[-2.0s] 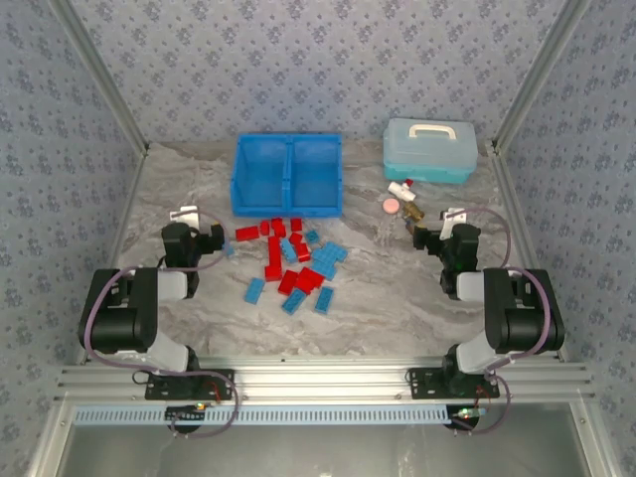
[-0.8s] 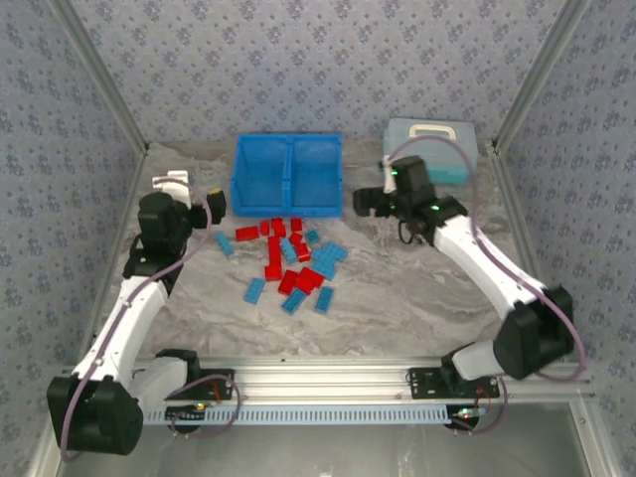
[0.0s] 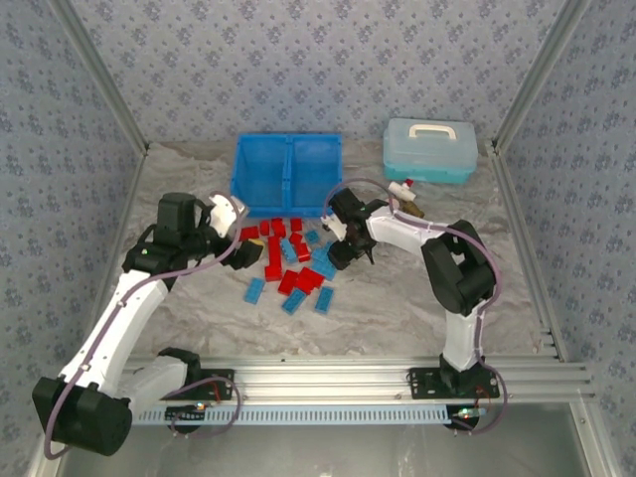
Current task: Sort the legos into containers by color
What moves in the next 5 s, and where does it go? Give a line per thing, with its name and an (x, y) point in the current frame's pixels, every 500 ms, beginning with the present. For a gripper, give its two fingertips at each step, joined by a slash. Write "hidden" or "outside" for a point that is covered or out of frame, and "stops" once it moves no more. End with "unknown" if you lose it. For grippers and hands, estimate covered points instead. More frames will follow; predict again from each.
blue lego brick: (336, 251) (334, 249) (309, 203) hidden (300, 192) stops
small red lego brick: (273, 242) (273, 242) (273, 242) (273, 242) (273, 242) (273, 242) hidden hidden hidden hidden (256, 149)
red lego brick: (302, 252) (299, 252) (299, 252) (299, 252) (299, 252) (299, 252) (299, 252) (311, 246) stops
robot's left gripper: (235, 221)/(261, 244) (231, 219)/(259, 241) (221, 214)/(253, 233) (213, 215)/(246, 233) (211, 214)/(245, 232) (219, 213)/(250, 211) (255, 257)/(275, 250) (263, 260)/(282, 256) (265, 260)/(276, 259) (265, 226)/(276, 224) (253, 163)/(262, 161)
robot's right gripper: (339, 262)/(355, 250) (337, 257)/(345, 250) (319, 231)/(327, 225) (300, 169)/(310, 169) (300, 180)/(316, 181) (311, 158)/(335, 158) (355, 205)/(386, 206) stops

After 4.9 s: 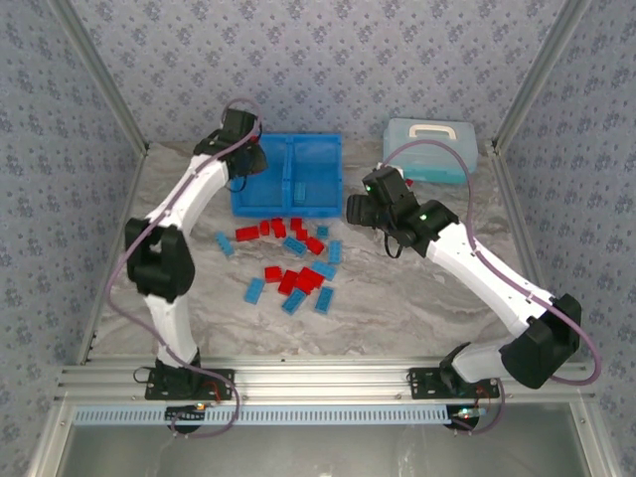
blue lego brick: (334, 251) (334, 251) (334, 251) (334, 251) (334, 250) (336, 249) (339, 246) hidden (317, 198) stops
small red lego brick: (253, 140) (267, 186) (270, 195) stops
robot's left gripper: (248, 165)/(258, 162) (256, 167)/(273, 164) (234, 153)/(264, 149) (229, 212)/(262, 220) (235, 210)/(267, 219) (235, 208)/(266, 218) (235, 208)/(267, 218) (234, 208)/(266, 217) (225, 205)/(259, 214) (195, 216)/(232, 208) (204, 251)/(229, 236)
robot's right gripper: (356, 206)/(389, 208) (357, 208)/(391, 210) (341, 227)/(372, 228) (329, 255)/(352, 256) (328, 251)/(345, 251) (329, 245)/(344, 244) (336, 242)/(346, 242) (310, 167)/(320, 167) (305, 186)/(315, 186) (300, 170)/(318, 169) (314, 182)/(347, 177)

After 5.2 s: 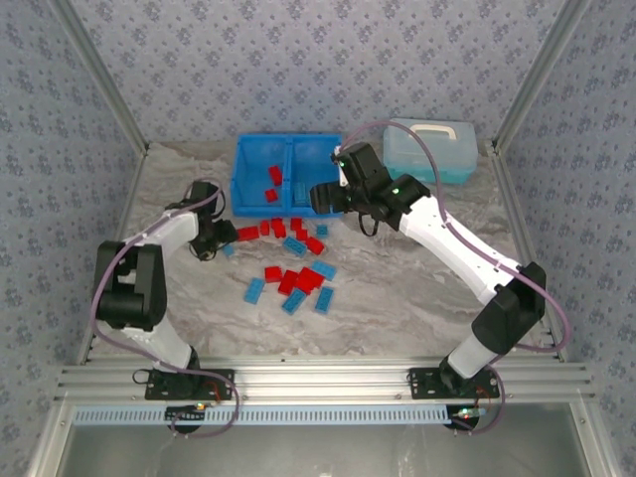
blue lego brick: (225, 243) (224, 241) hidden hidden (314, 168) stops
robot's left gripper: (211, 252)/(231, 240) (220, 243)/(225, 240) (291, 153)/(297, 152) (313, 165)/(324, 164) (299, 154)/(319, 154) (233, 215)/(258, 212) (251, 251)/(279, 248) (260, 271)/(282, 269) (264, 273)/(277, 271) (247, 183)/(262, 181) (252, 165)/(265, 164)
robot's right gripper: (319, 196)/(351, 191) (322, 193)/(355, 189) (334, 193)/(368, 191) (350, 197)/(385, 198) (351, 203)/(387, 204) (341, 208)/(374, 209) stops

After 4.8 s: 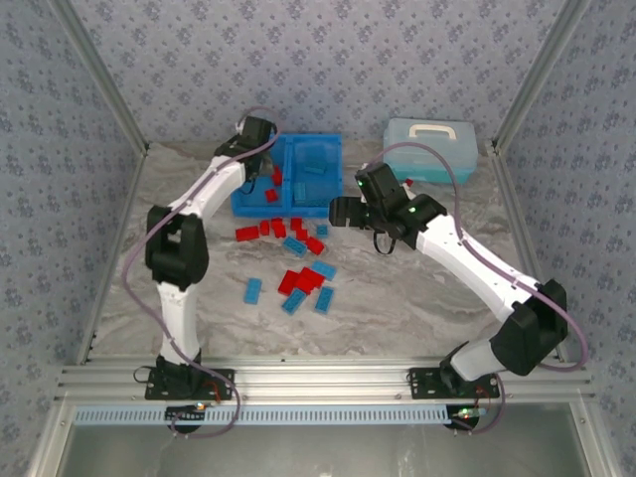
blue lego brick: (252, 290) (252, 290) (252, 291) (252, 291) (252, 291) hidden hidden hidden hidden (313, 186) (313, 186)
robot's left gripper: (248, 166)/(262, 164) (249, 158)/(269, 155) (236, 205)/(259, 203) (234, 293)/(263, 294) (245, 292)/(259, 293) (249, 278)/(259, 278) (287, 180)/(296, 180) (306, 170)/(320, 171) (292, 164)/(312, 166) (265, 269)/(283, 273) (275, 283)/(293, 287)

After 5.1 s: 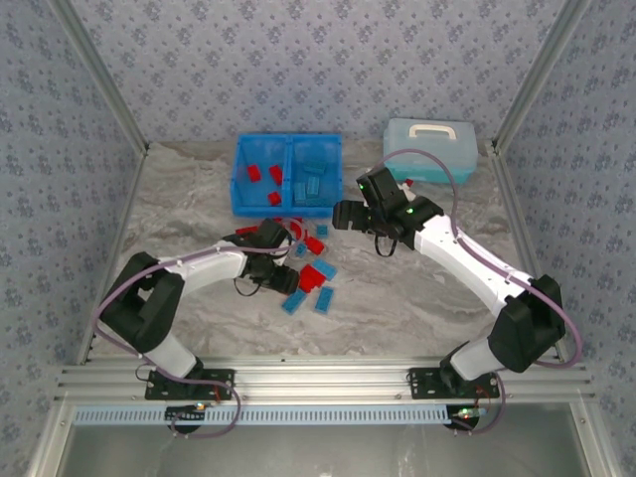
blue lego brick: (324, 299) (324, 299) (324, 299) (324, 299) (323, 300) (320, 302) (330, 306) (338, 280) hidden (308, 185) (305, 188)
robot's left gripper: (275, 281)/(292, 286) (277, 278)/(287, 280) (262, 174)/(273, 174) (259, 167)/(273, 167) (238, 152)/(264, 151) (224, 181)/(259, 189) (231, 200)/(265, 210) (233, 204)/(266, 214) (228, 197)/(262, 209) (224, 201)/(259, 214) (247, 212)/(279, 226)
robot's right gripper: (341, 216)/(374, 219) (341, 216)/(374, 219) (341, 214)/(375, 218) (346, 210)/(380, 216) (330, 257)/(364, 259) (311, 300)/(345, 293) (326, 304)/(339, 302) (334, 283)/(342, 283) (315, 157)/(323, 158) (308, 179)/(319, 179) (305, 154)/(326, 155)

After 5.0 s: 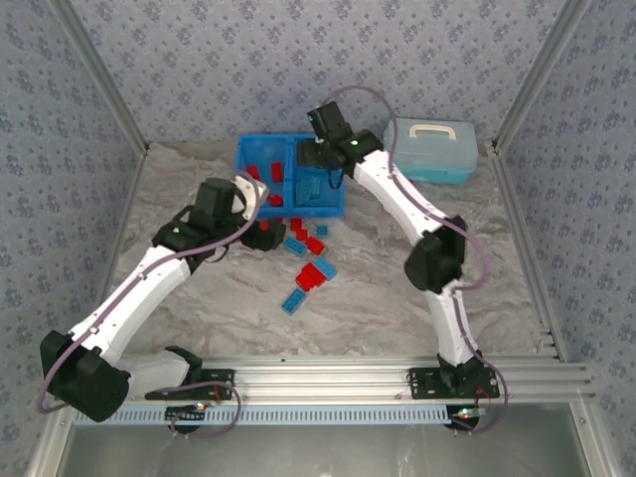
blue lego brick: (293, 301) hidden hidden hidden hidden (320, 185) (324, 186) stops
robot's left gripper: (248, 213)/(281, 227) (273, 281)/(302, 299) (283, 297)/(297, 306) (296, 259)/(305, 264) (318, 153)/(328, 154) (310, 165)/(330, 168) (296, 200)/(317, 216) (293, 265)/(314, 288) (298, 275)/(310, 287) (298, 276)/(307, 285) (272, 174)/(285, 179)
robot's right gripper: (305, 154)/(327, 154) (344, 196)/(381, 193) (351, 200)/(388, 200) (355, 200)/(393, 202) (364, 195)/(403, 199) (369, 195)/(407, 200) (363, 197)/(401, 202) (361, 200)/(398, 205) (363, 199)/(400, 204) stops

